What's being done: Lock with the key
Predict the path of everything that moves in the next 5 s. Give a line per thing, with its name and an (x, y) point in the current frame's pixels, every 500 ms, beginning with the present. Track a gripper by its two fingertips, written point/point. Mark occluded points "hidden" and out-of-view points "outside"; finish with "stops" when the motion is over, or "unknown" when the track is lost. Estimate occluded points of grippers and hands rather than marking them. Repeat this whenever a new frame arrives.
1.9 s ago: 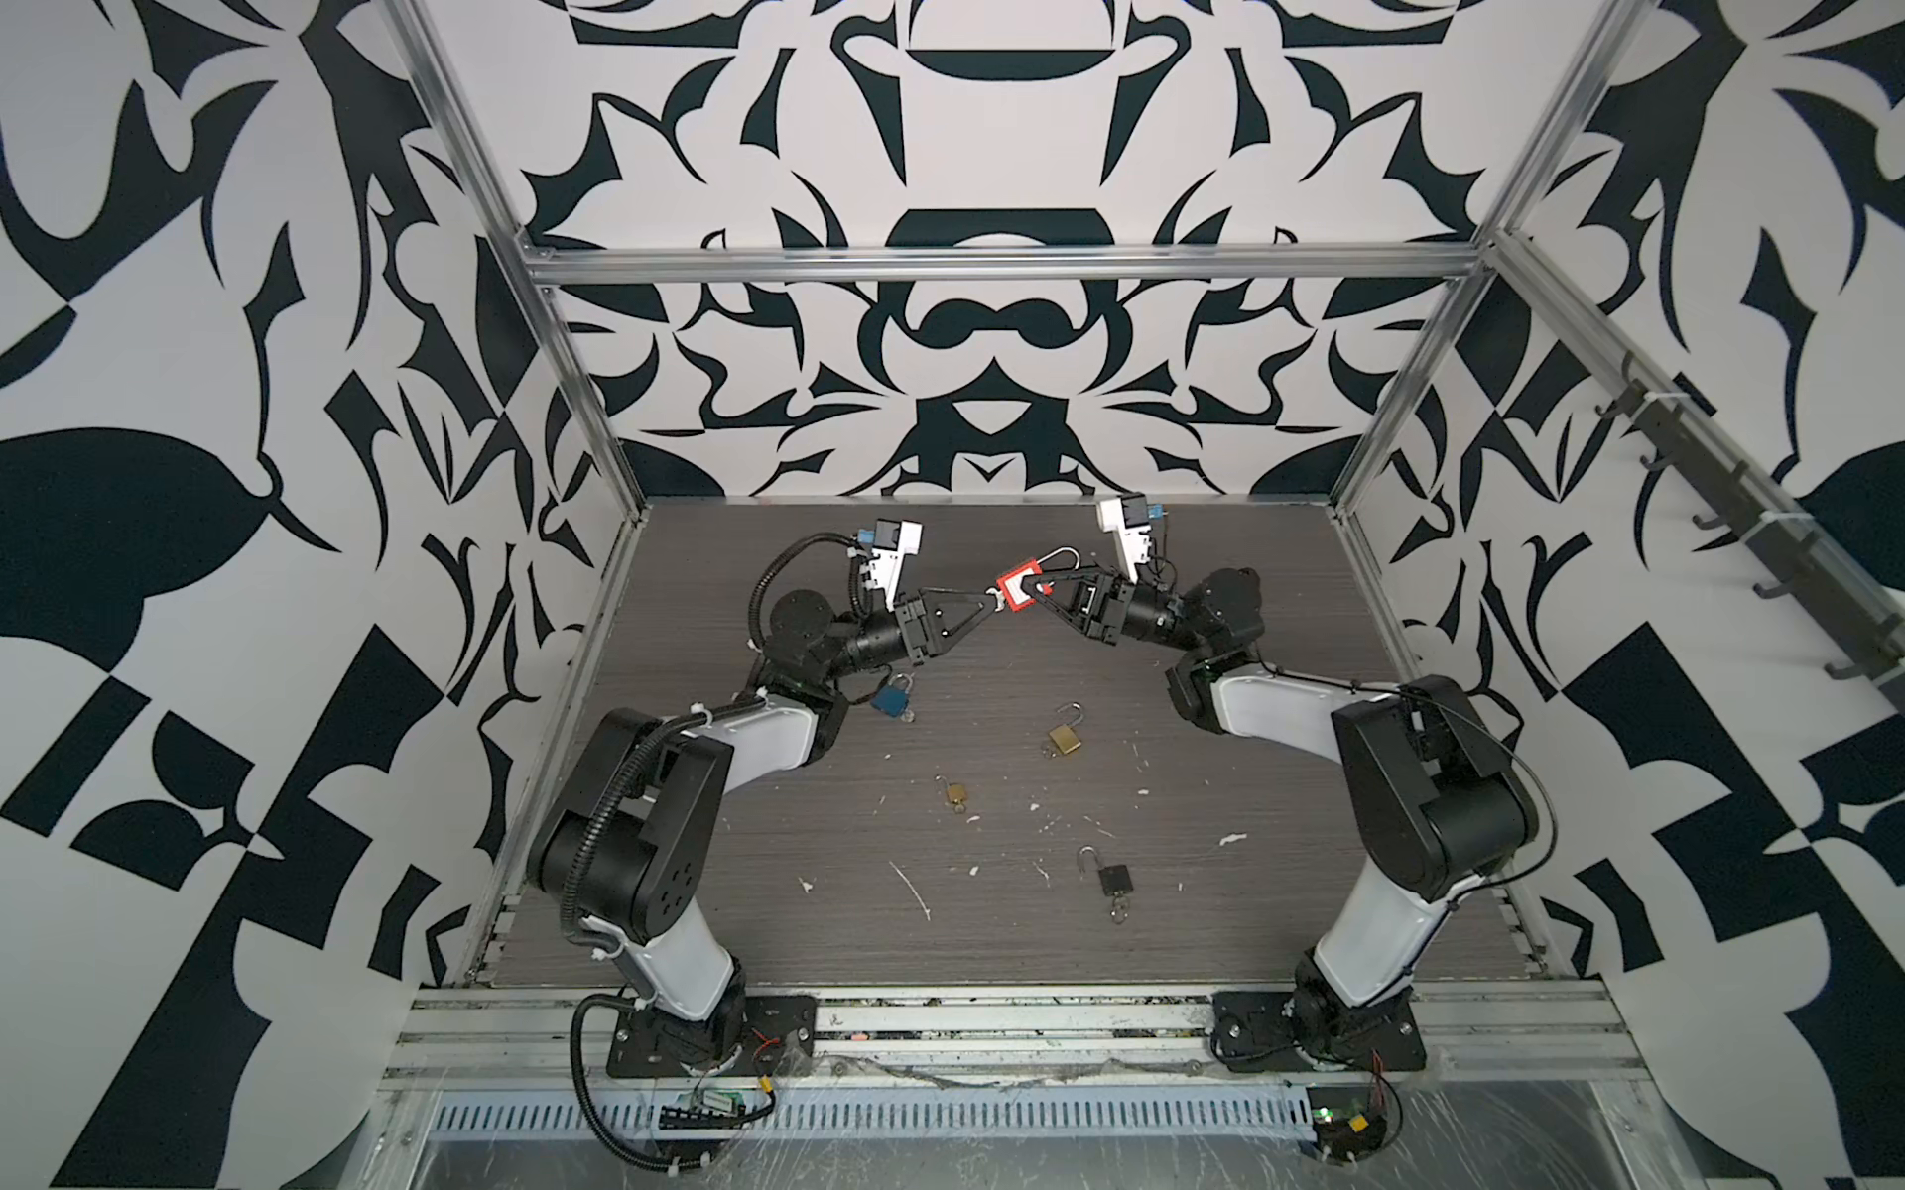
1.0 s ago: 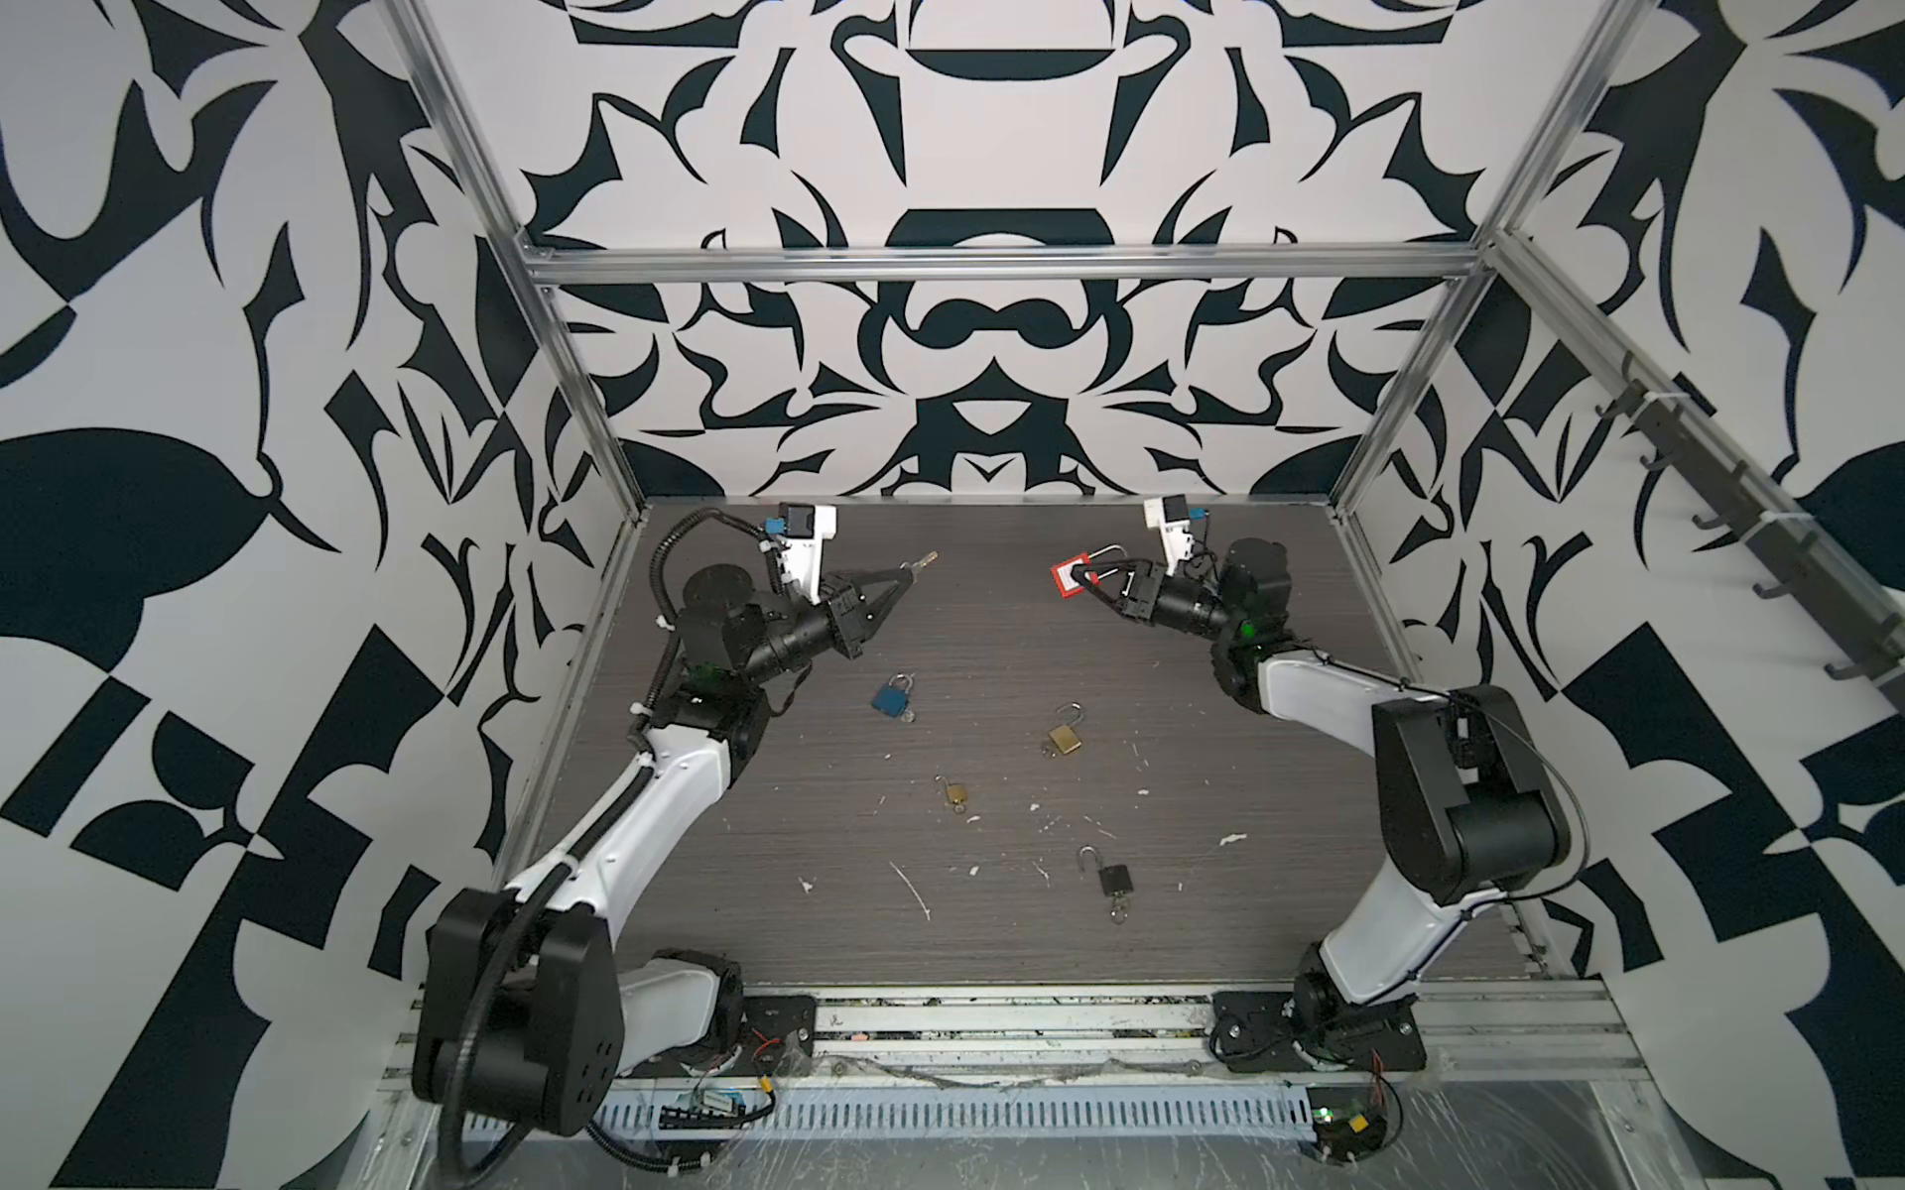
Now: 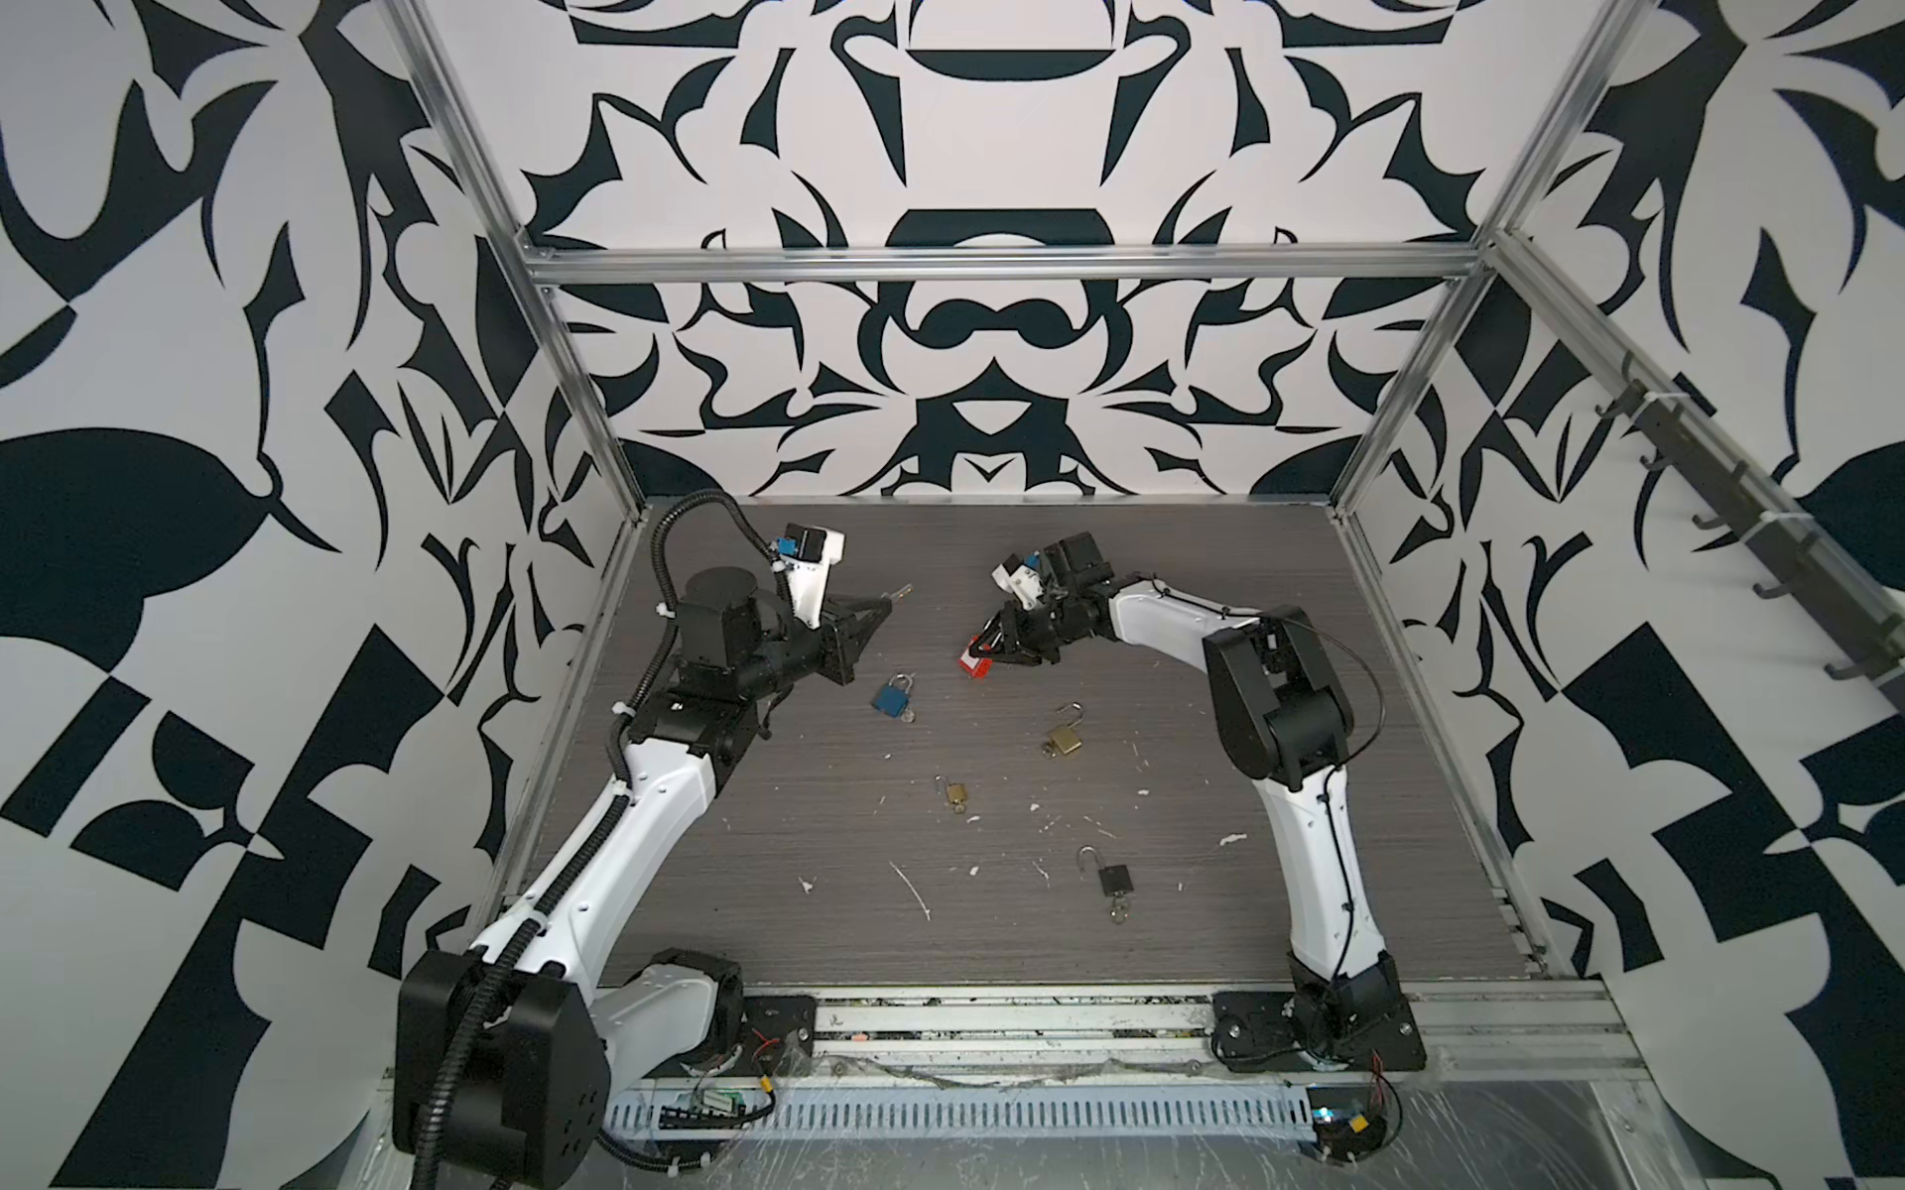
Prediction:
silver key with ring: (899, 595) (899, 600) (913, 608) (949, 601) (967, 594) (979, 589) (976, 589) (976, 589) (988, 607) (1002, 654) (1007, 672)
robot's left gripper: (886, 604)/(887, 604) (887, 610)/(889, 610) (898, 615)/(900, 615) (938, 609)/(940, 610) (962, 606)/(963, 605) (967, 595)/(968, 594) (968, 596)/(968, 595) (972, 601)/(973, 600) (932, 600)/(964, 595) (865, 598)/(923, 608) (877, 606)/(934, 620)
robot's right gripper: (971, 651)/(979, 654) (970, 637)/(985, 643) (1023, 584)/(1039, 590) (1019, 618)/(1029, 618) (1005, 596)/(1013, 604) (981, 589)/(986, 599) (980, 576)/(984, 584) (973, 571)/(973, 572) (986, 578)/(987, 578) (1006, 628)/(1007, 628) (1007, 646)/(1008, 647)

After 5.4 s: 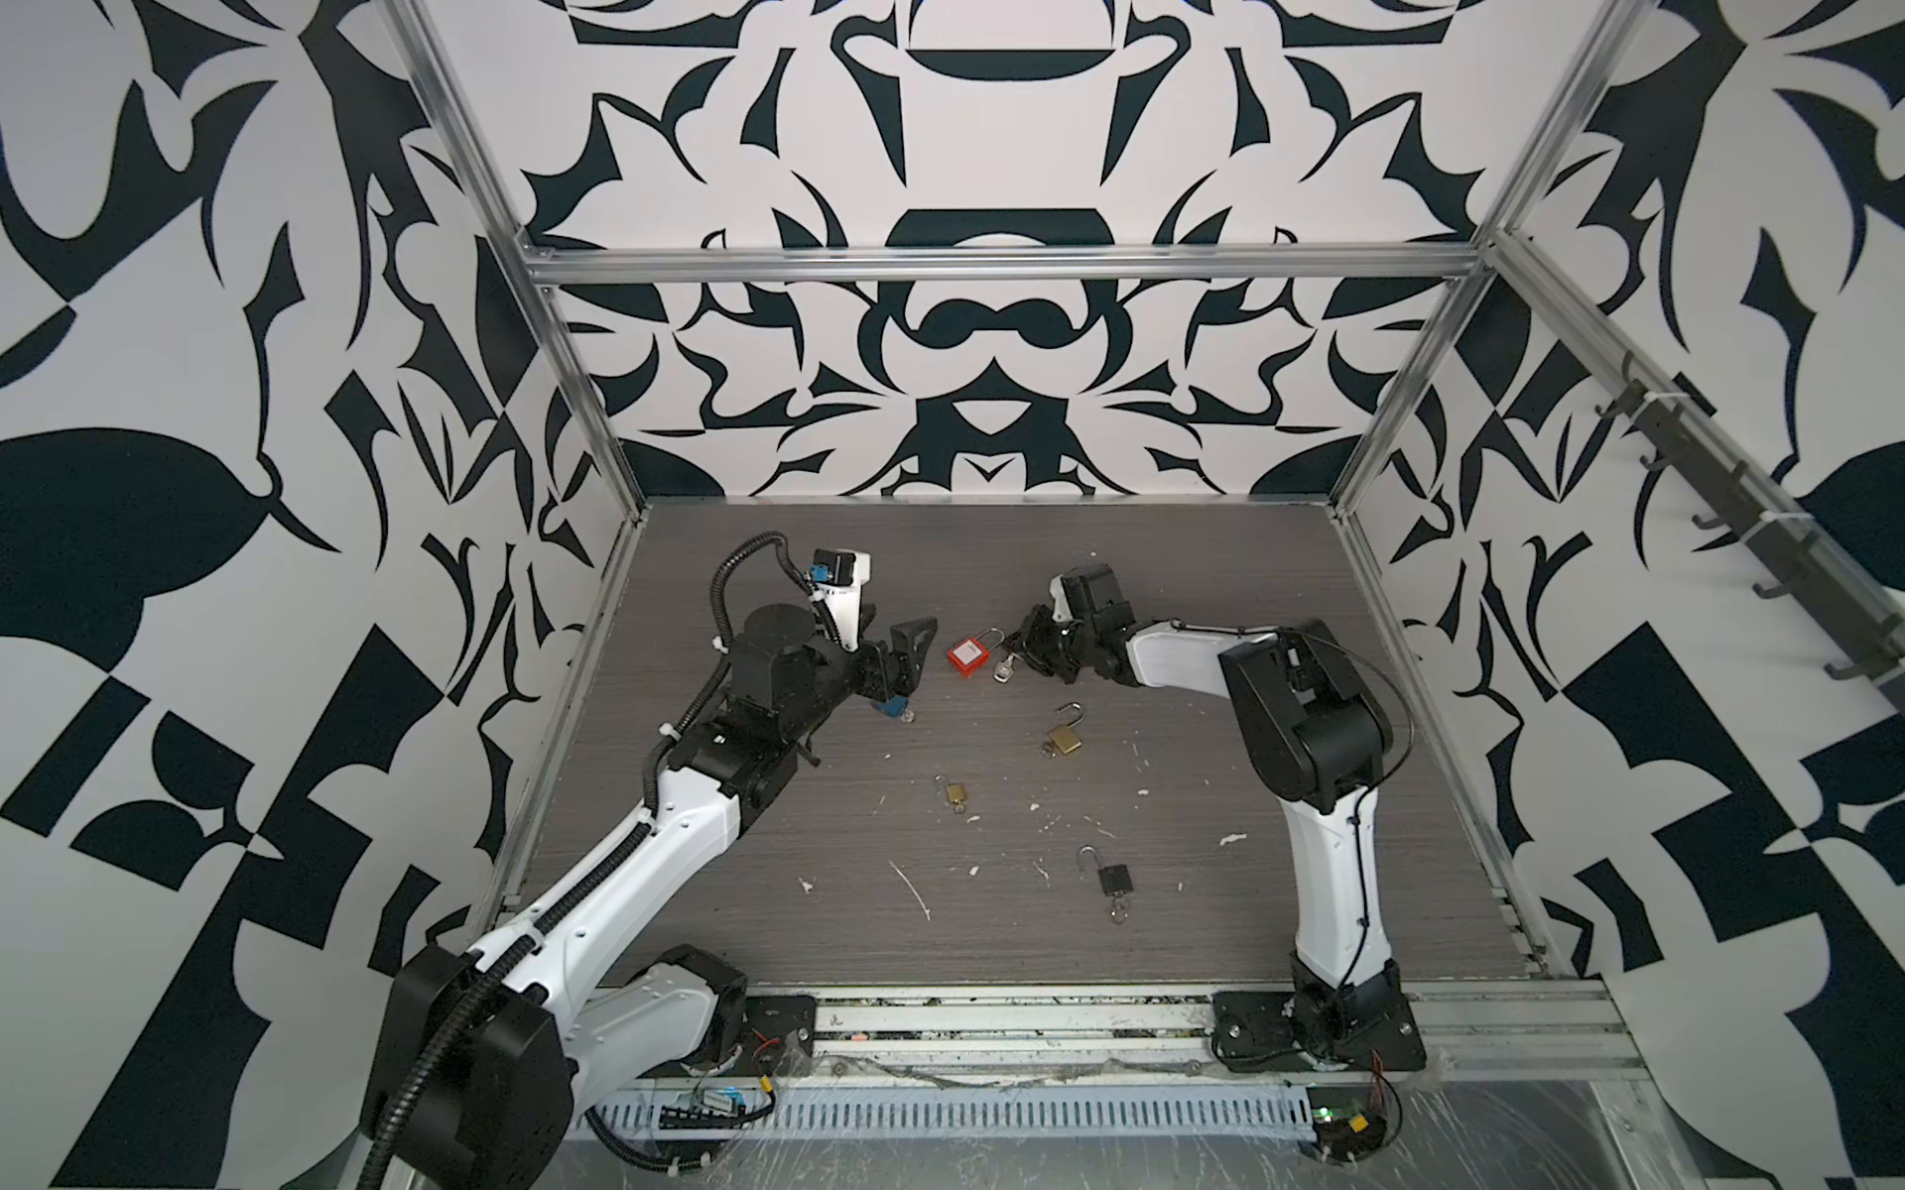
robot's left gripper: (876, 608)/(934, 623) (878, 609)/(936, 624) (878, 609)/(936, 624) (875, 606)/(937, 623) (861, 610)/(927, 624) (771, 615)/(852, 610) (816, 747)/(878, 712) (863, 784)/(926, 748) (919, 785)/(974, 763) (940, 788)/(984, 773) (943, 794)/(977, 784)
robot's right gripper: (1004, 644)/(1010, 649) (1008, 639)/(1025, 651) (994, 654)/(1012, 667) (984, 655)/(1002, 668) (983, 646)/(1001, 659) (1039, 603)/(1095, 599) (1081, 711)/(1129, 704) (1013, 827)/(1051, 768) (1020, 901)/(1043, 831) (1022, 901)/(1044, 828) (1015, 882)/(1043, 811)

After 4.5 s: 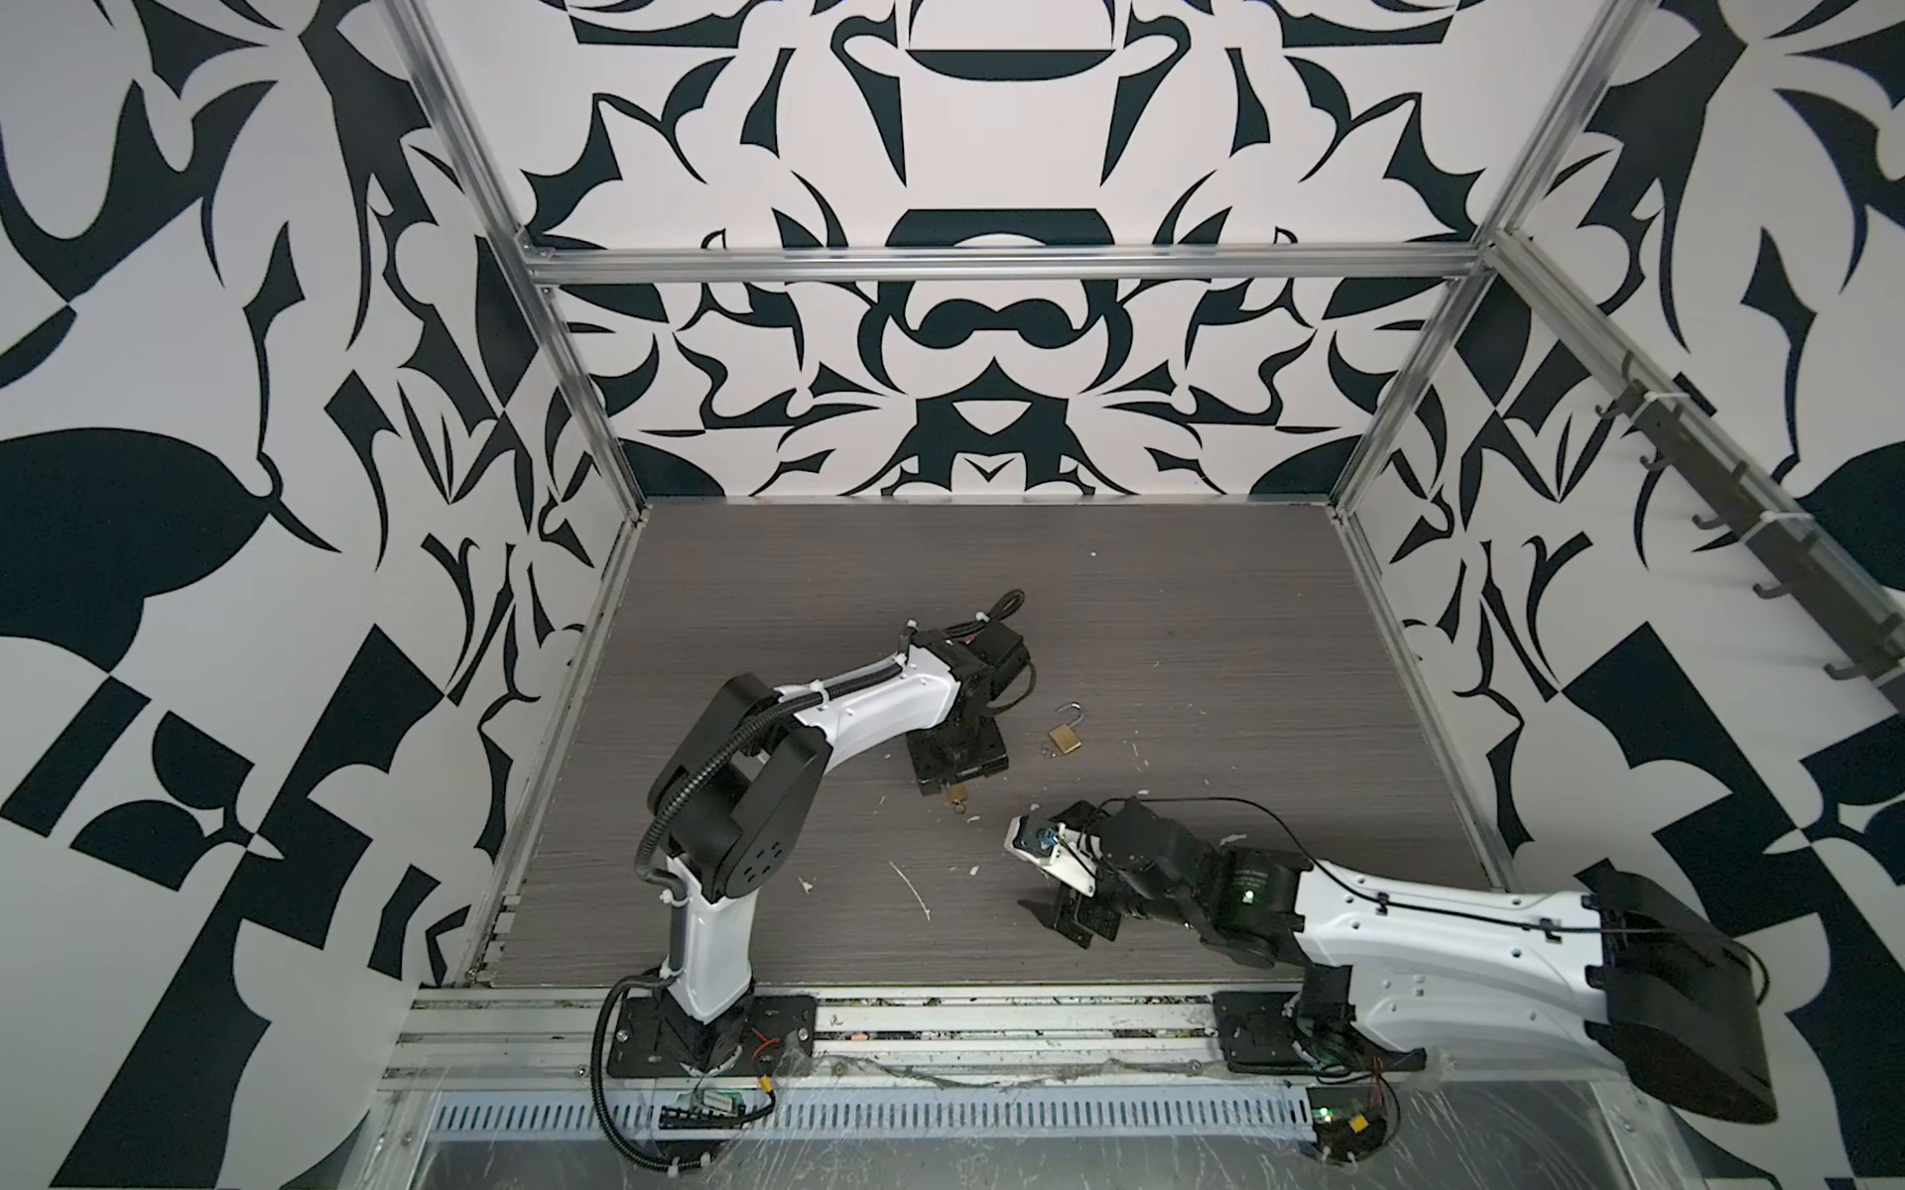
robot's left gripper: (940, 788)/(984, 773) (943, 794)/(977, 784) (945, 796)/(970, 789) (947, 799)/(971, 792) (953, 798)/(968, 794) (990, 734)/(1005, 738) (993, 756)/(995, 773) (1006, 745)/(1006, 763) (1010, 742)/(1010, 760) stops
robot's right gripper: (1022, 901)/(1044, 828) (1015, 882)/(1043, 811) (1017, 875)/(1046, 805) (1017, 874)/(1046, 803) (1023, 836)/(1065, 767) (1136, 638)/(1210, 618) (1072, 656)/(1125, 639) (1028, 720)/(1067, 702) (1019, 725)/(1052, 709) (1028, 725)/(1054, 712) (1032, 734)/(1050, 719)

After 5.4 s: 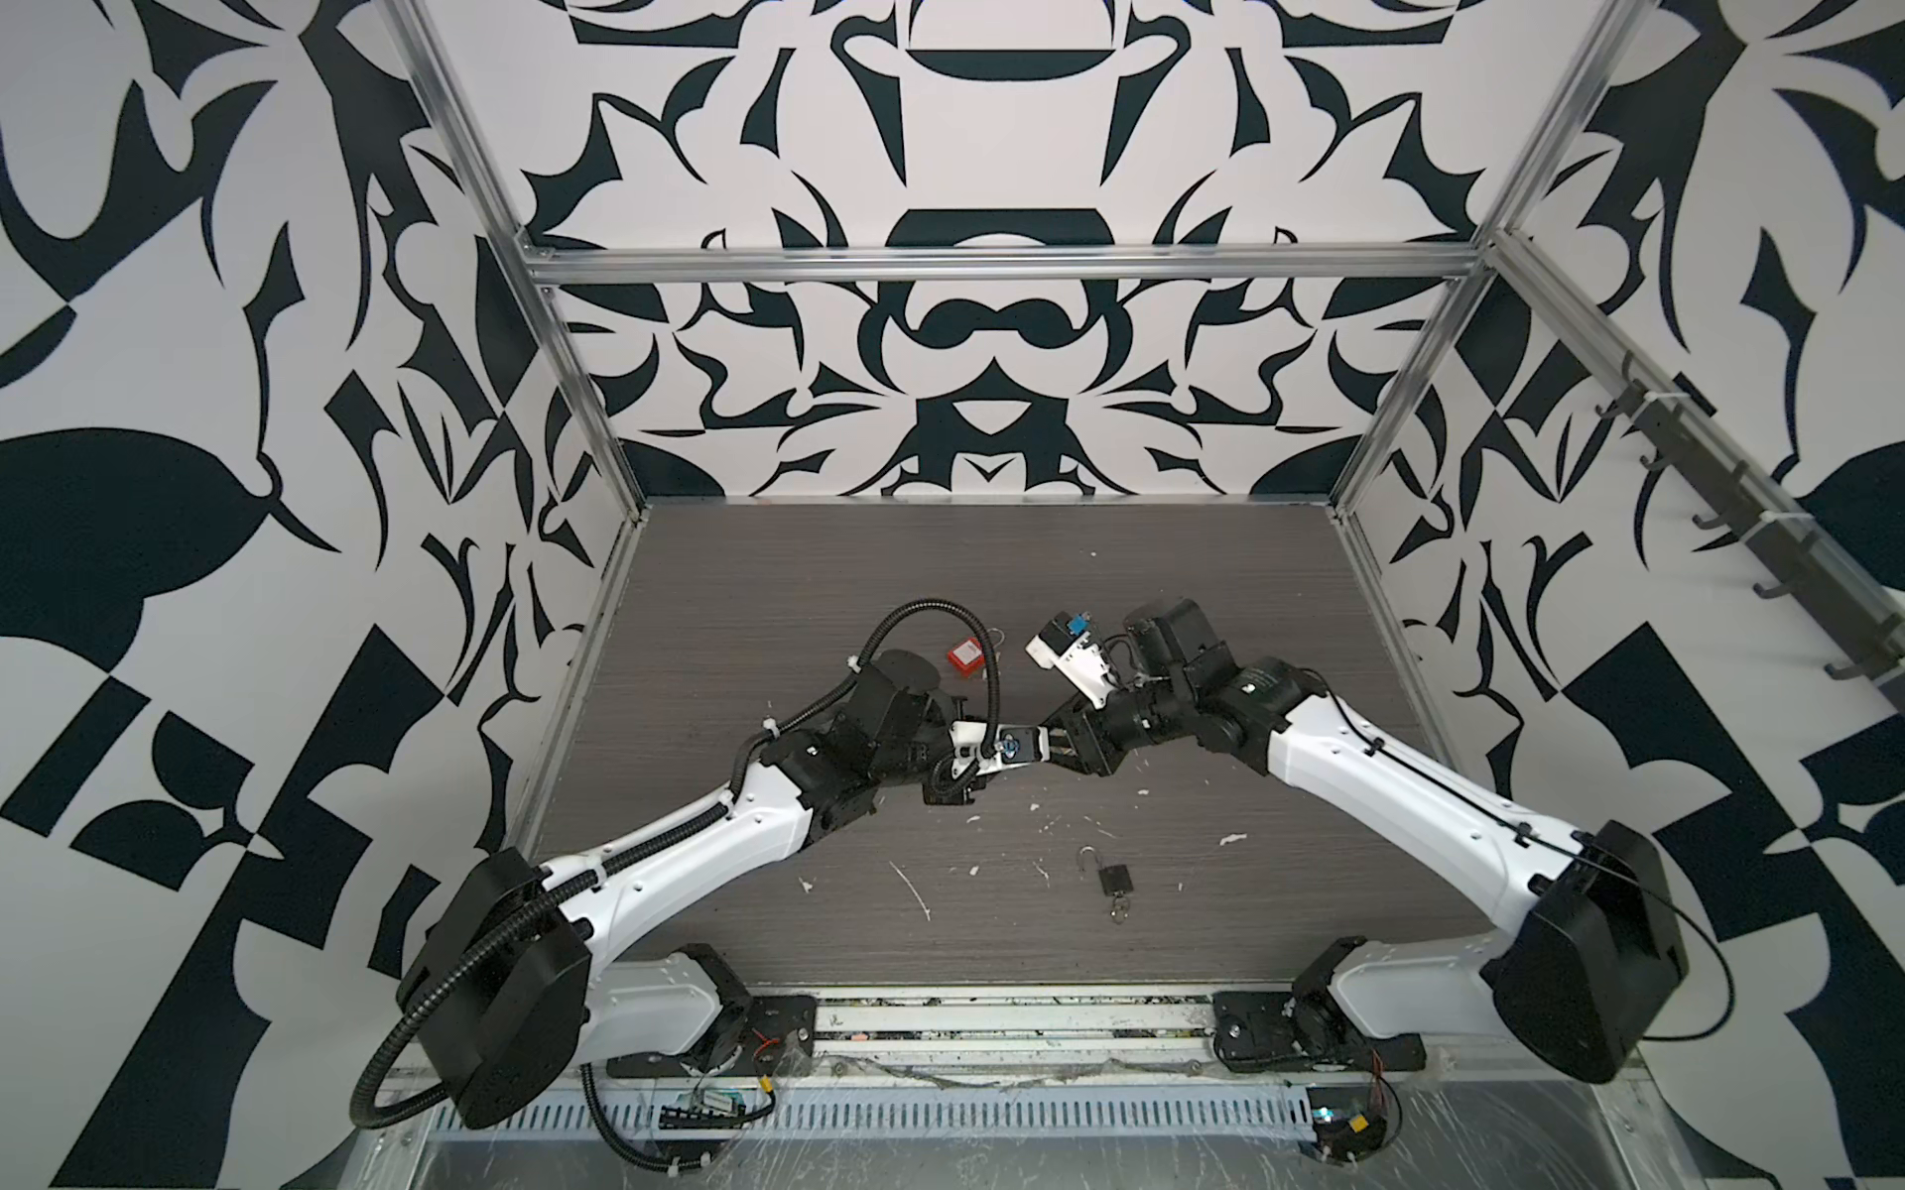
robot's left gripper: (1015, 738)/(1017, 756) (1014, 740)/(1016, 758) (1012, 731)/(1013, 749) (1005, 717)/(1008, 734) (1005, 713)/(1008, 730) (1001, 717)/(1005, 734) (992, 716)/(997, 732) (992, 710)/(998, 726) (993, 714)/(1000, 730) (961, 625)/(974, 626) (953, 642)/(962, 635)
robot's right gripper: (1025, 748)/(1035, 736) (1027, 743)/(1031, 740) (1024, 737)/(1024, 736) (1013, 724)/(1013, 724) (1009, 720)/(1010, 720) (1004, 723)/(1005, 723) (993, 723)/(993, 723) (998, 714)/(998, 714) (1033, 649)/(1053, 642) (1050, 698)/(1068, 679) (985, 701)/(999, 685)

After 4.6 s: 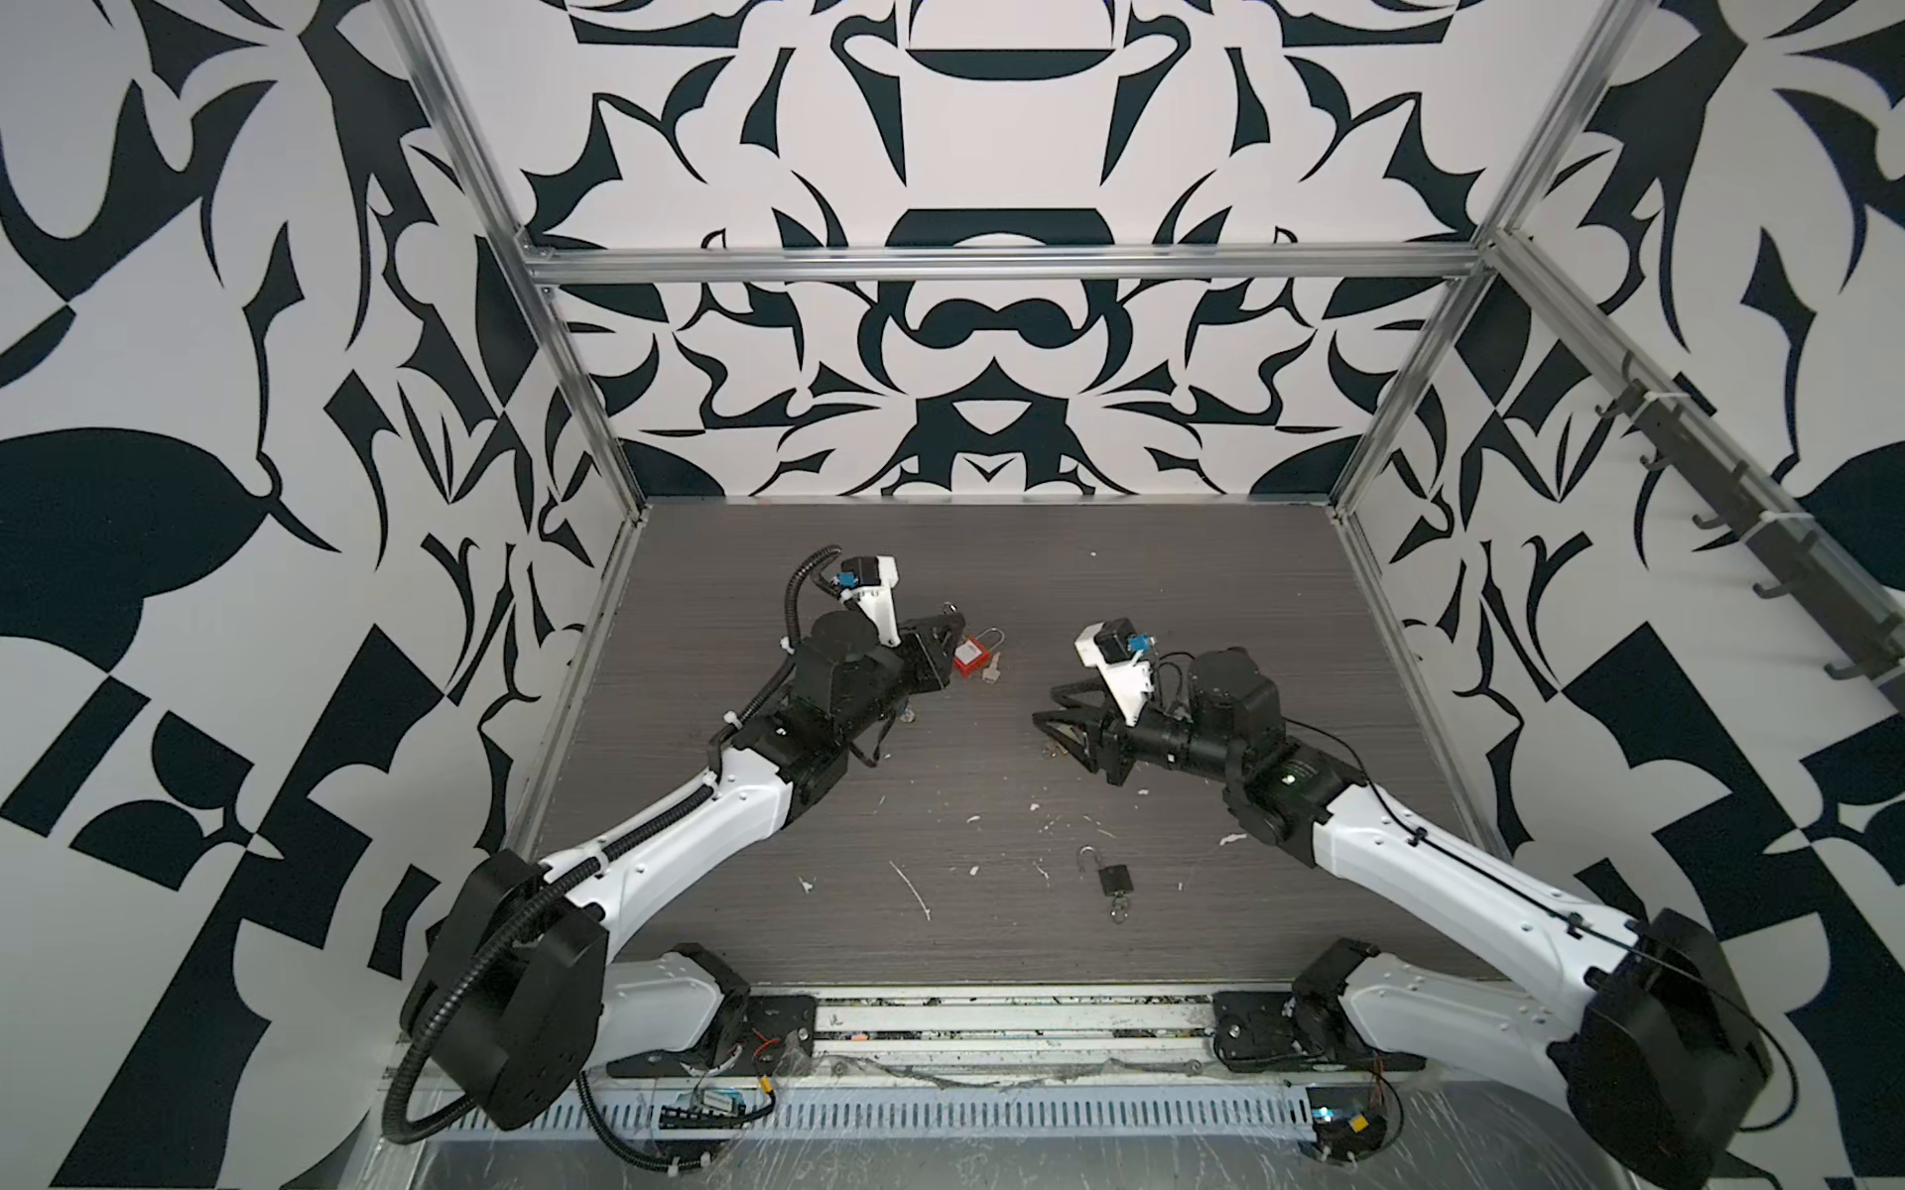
small brass padlock: (956, 616) (958, 637) (954, 637) (952, 637) (952, 637) (904, 601) hidden hidden hidden hidden (941, 839)
small silver key: (952, 607) (967, 637) (963, 641) (960, 644) (958, 647) (978, 688) (1009, 737) (1028, 765) (1033, 773) (1017, 791) (991, 821)
robot's left gripper: (952, 623)/(963, 621) (953, 644)/(961, 637) (947, 643)/(955, 635) (947, 644)/(956, 636) (947, 645)/(955, 638) (897, 611)/(906, 602) (924, 664)/(938, 663) (953, 806)/(961, 820) (937, 833)/(941, 848) (928, 781)/(944, 837) (832, 642)/(908, 686)
robot's right gripper: (1034, 717)/(1051, 695) (980, 693)/(994, 678) (963, 669)/(978, 655) (957, 662)/(970, 650) (957, 660)/(958, 659) (974, 695)/(974, 694) (1015, 735)/(1016, 735) (1036, 770)/(1036, 770) (1039, 778)/(1040, 778) (1041, 779)/(1041, 779) (1003, 819)/(1004, 819)

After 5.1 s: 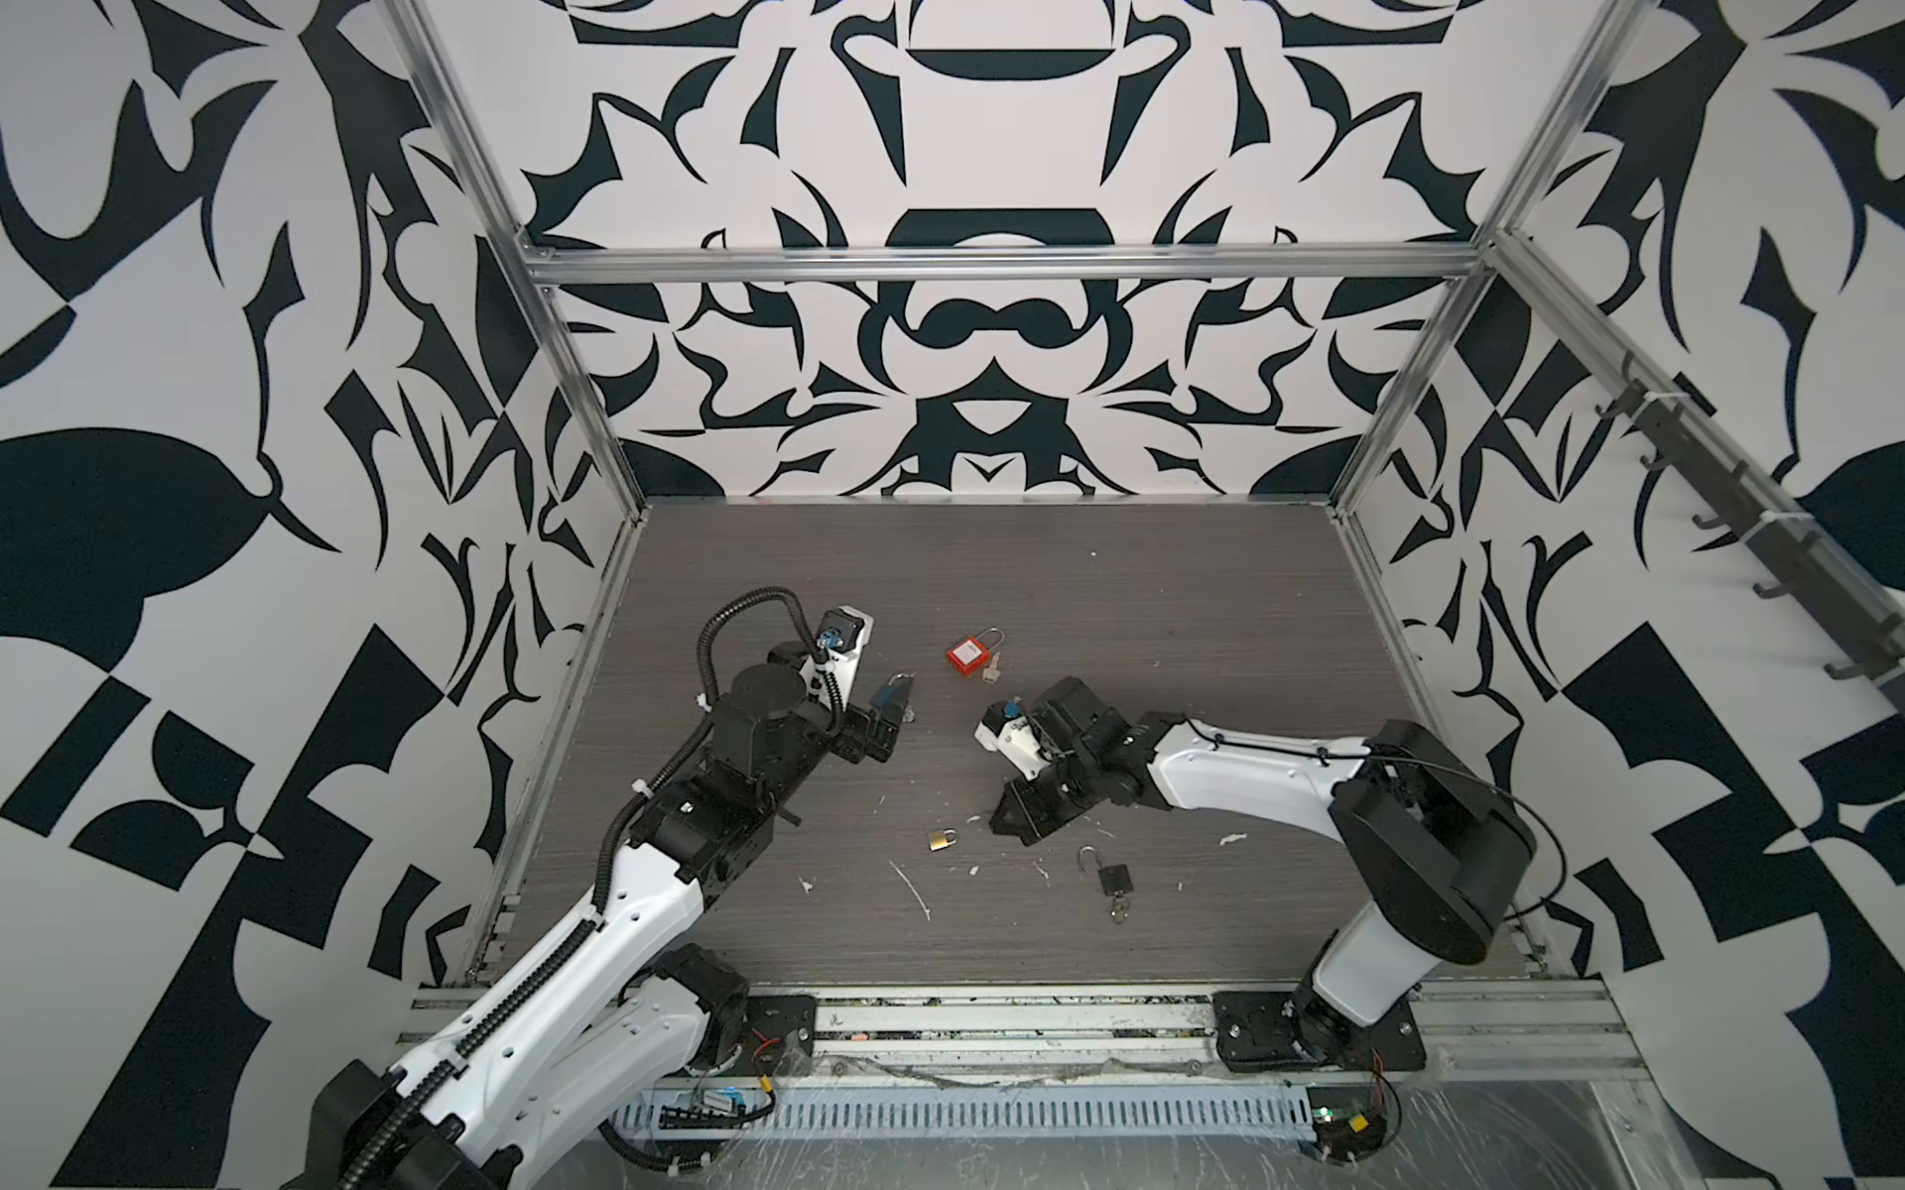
robot's left gripper: (833, 644)/(910, 682) (836, 648)/(913, 680) (837, 645)/(914, 677) (837, 646)/(914, 677) (858, 613)/(937, 629) (1008, 707)/(1061, 764) (1033, 727)/(1068, 778) (1046, 730)/(1071, 767) (1054, 721)/(1078, 756) (1059, 729)/(1073, 752) (1034, 737)/(1046, 760)
robot's right gripper: (993, 827)/(994, 826) (972, 846)/(973, 845) (969, 840)/(970, 840) (965, 833)/(980, 826) (1073, 686)/(1129, 674) (1139, 729)/(1212, 736) (1148, 753)/(1222, 763) (1142, 754)/(1214, 763) (1141, 754)/(1213, 762) (1142, 753)/(1215, 761) (1146, 712)/(1219, 722)

